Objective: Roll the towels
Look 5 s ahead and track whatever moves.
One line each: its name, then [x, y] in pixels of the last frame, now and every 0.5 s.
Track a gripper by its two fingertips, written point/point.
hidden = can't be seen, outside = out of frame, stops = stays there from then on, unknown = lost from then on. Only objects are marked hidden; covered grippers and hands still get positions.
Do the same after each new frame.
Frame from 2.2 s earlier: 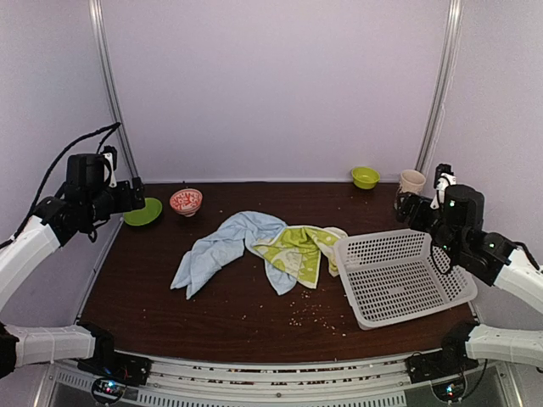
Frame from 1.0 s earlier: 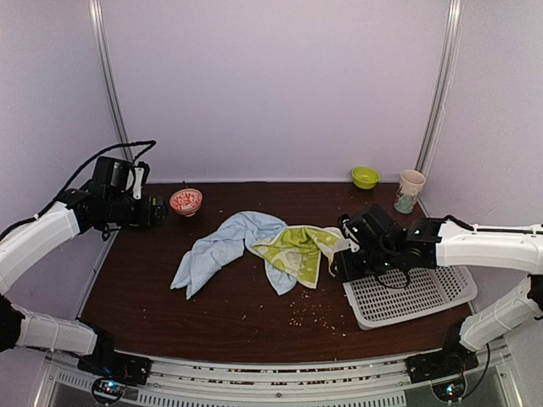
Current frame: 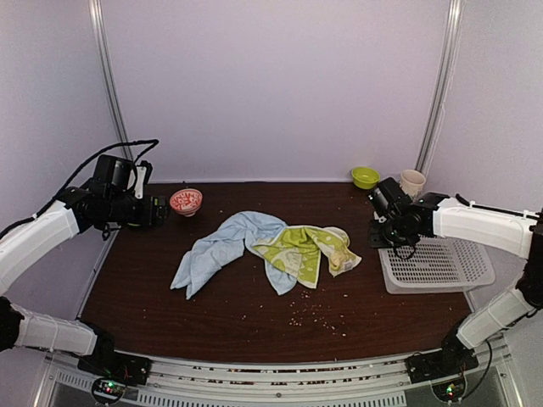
white plastic basket: [432, 259] [425, 243] [421, 234] stops
light blue towel: [234, 249] [234, 249] [234, 249] [234, 249] [234, 249] [234, 249] [218, 249] [174, 247] [129, 246] [112, 275] [131, 286]
green patterned towel: [306, 252] [306, 252] [306, 252] [306, 252] [306, 252] [306, 252] [315, 250] [329, 251] [343, 253] [338, 250] [322, 236]
robot's left gripper: [141, 209]/[171, 212] [142, 209]/[171, 212] [142, 210]/[171, 212] [143, 210]/[172, 213] [144, 211]/[173, 214] [144, 212]/[173, 215] [160, 223]/[188, 226] [189, 262]/[208, 267] [100, 175]/[101, 175] [120, 245]/[121, 245] [131, 229]/[163, 225]
robot's right gripper: [377, 238]/[382, 237] [370, 226]/[375, 226] [356, 218]/[383, 216] [320, 224]/[339, 219] [290, 270]/[306, 264] [300, 280]/[305, 277] [328, 198]/[328, 198] [358, 190]/[358, 190] [375, 177]/[375, 177] [345, 191]/[345, 191] [311, 142]/[311, 142]

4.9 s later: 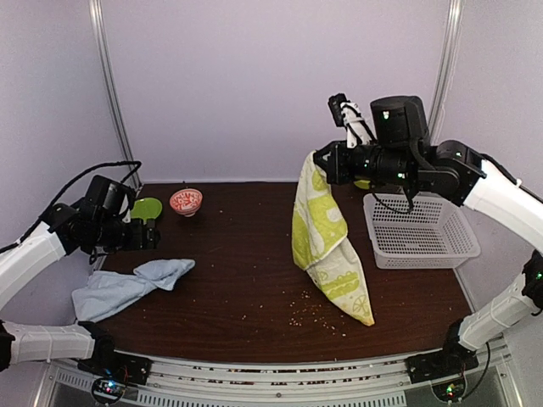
green patterned towel: [327, 243] [308, 246] [295, 271] [285, 271] [285, 271] [285, 271] [285, 271] [298, 252] [311, 233] [328, 190] [339, 206]
robot's left gripper: [127, 239]/[160, 236] [165, 232]/[195, 233] [142, 241]/[173, 240] [164, 255]/[193, 254] [186, 252]/[214, 250] [182, 252]/[211, 249] [180, 257]/[208, 255] [175, 252]/[204, 251] [156, 210]/[185, 207] [150, 193]/[179, 190] [157, 212]/[186, 212]
robot's right gripper: [315, 156]/[315, 156] [298, 194]/[298, 194] [228, 249]/[245, 245] [309, 232]/[324, 230] [274, 253]/[287, 248] [271, 265]/[283, 259] [272, 264]/[281, 260] [276, 250]/[276, 250] [304, 131]/[304, 131] [367, 26]/[367, 26] [326, 112]/[326, 112]

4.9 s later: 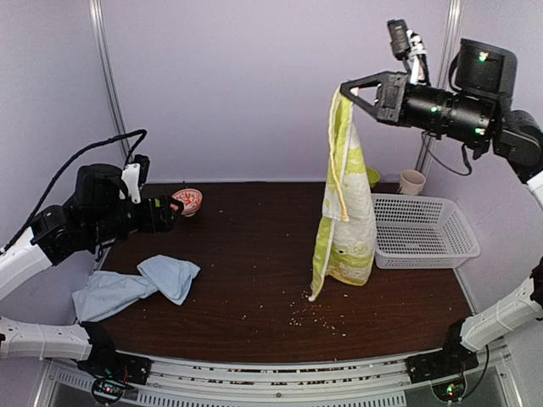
green patterned towel: [345, 203] [319, 215] [300, 192] [290, 220] [281, 248] [278, 256] [277, 260] [245, 265] [225, 272] [219, 276] [218, 278]
robot's left gripper: [154, 207]/[183, 206] [184, 242]/[211, 246] [185, 225]/[211, 228] [188, 212]/[213, 221] [235, 195]/[252, 220] [254, 195]/[266, 216] [266, 208]/[266, 209] [210, 211]/[211, 212] [170, 215]/[170, 215] [165, 218]/[166, 218] [161, 224]/[162, 224]
robot's right gripper: [343, 87]/[343, 87] [328, 103]/[328, 103] [308, 94]/[309, 94] [283, 185]/[283, 185] [270, 198]/[270, 198] [267, 204]/[267, 204] [266, 205]/[266, 205] [279, 221]/[296, 213] [254, 313]/[270, 298] [251, 314]/[265, 299] [258, 319]/[265, 311]

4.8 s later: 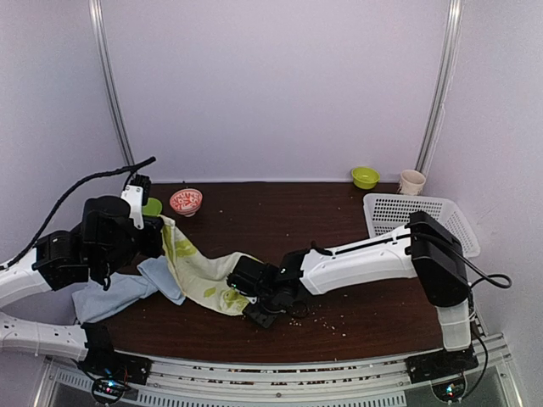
green patterned towel: [217, 276] [220, 281] [235, 279] [246, 285] [253, 288] [253, 288] [253, 288] [253, 288] [254, 264] [254, 231] [270, 257]
robot's left gripper: [161, 220]/[162, 220] [162, 229]/[163, 230] [192, 243]/[192, 244] [182, 275]/[197, 277] [172, 281]/[203, 277] [184, 282]/[213, 276] [195, 278]/[215, 273] [203, 277]/[207, 276] [186, 231]/[187, 231] [151, 187]/[152, 187] [190, 236]/[191, 236]
robot's right gripper: [254, 319]/[265, 305] [274, 314]/[274, 314] [313, 267]/[313, 267] [338, 291]/[338, 291] [336, 290]/[336, 290] [335, 290]/[335, 290] [335, 291]/[335, 291] [335, 291]/[335, 291] [340, 247]/[340, 247] [384, 189]/[384, 189] [383, 220]/[383, 220]

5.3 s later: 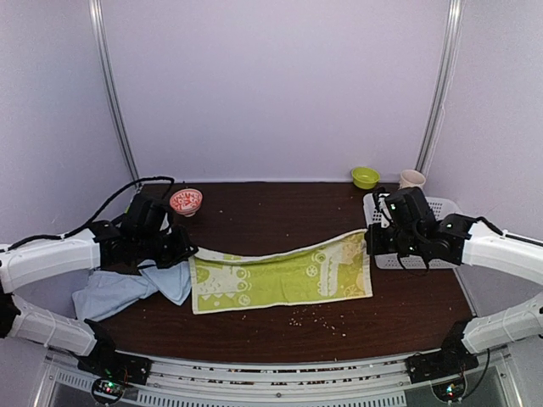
green patterned towel: [281, 276] [279, 271] [268, 264] [272, 274] [272, 275] [271, 277] stops
robot's left gripper: [196, 249]/[196, 249] [198, 234]/[199, 234] [187, 234]/[187, 233] [191, 255]/[191, 255] [191, 261]/[192, 260] [190, 265]/[191, 265] [192, 278]/[192, 277] [191, 287]/[192, 286] [169, 285]/[188, 275] [177, 285]/[195, 278] [167, 285]/[173, 282]
robot's right gripper: [367, 236]/[367, 236] [358, 231]/[358, 231] [347, 224]/[347, 224] [344, 238]/[344, 238] [350, 247]/[350, 247] [350, 255]/[350, 255] [352, 265]/[352, 265] [350, 273]/[355, 273] [338, 258]/[355, 256] [323, 275]/[337, 273] [325, 278]/[337, 277]

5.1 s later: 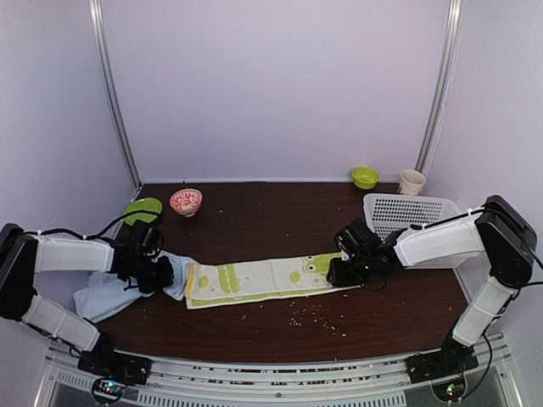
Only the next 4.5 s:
light blue towel: [133, 284] [129, 278] [126, 275] stops
green patterned towel: [271, 280] [278, 281] stops
robot's left gripper: [170, 282]/[171, 281] [169, 255]/[171, 254] [173, 265]/[192, 259] [184, 291]/[198, 288] [193, 289]/[197, 288] [195, 284]/[195, 284] [194, 286]/[195, 286] [196, 287]/[197, 287] [199, 281]/[200, 281] [202, 282]/[202, 282]
robot's right gripper: [328, 278]/[340, 278] [336, 285]/[348, 286] [333, 268]/[351, 269] [349, 265]/[364, 264] [355, 269]/[370, 269] [364, 279]/[378, 280] [360, 289]/[372, 290] [363, 287]/[365, 287] [372, 287]/[372, 287] [358, 296]/[372, 295]

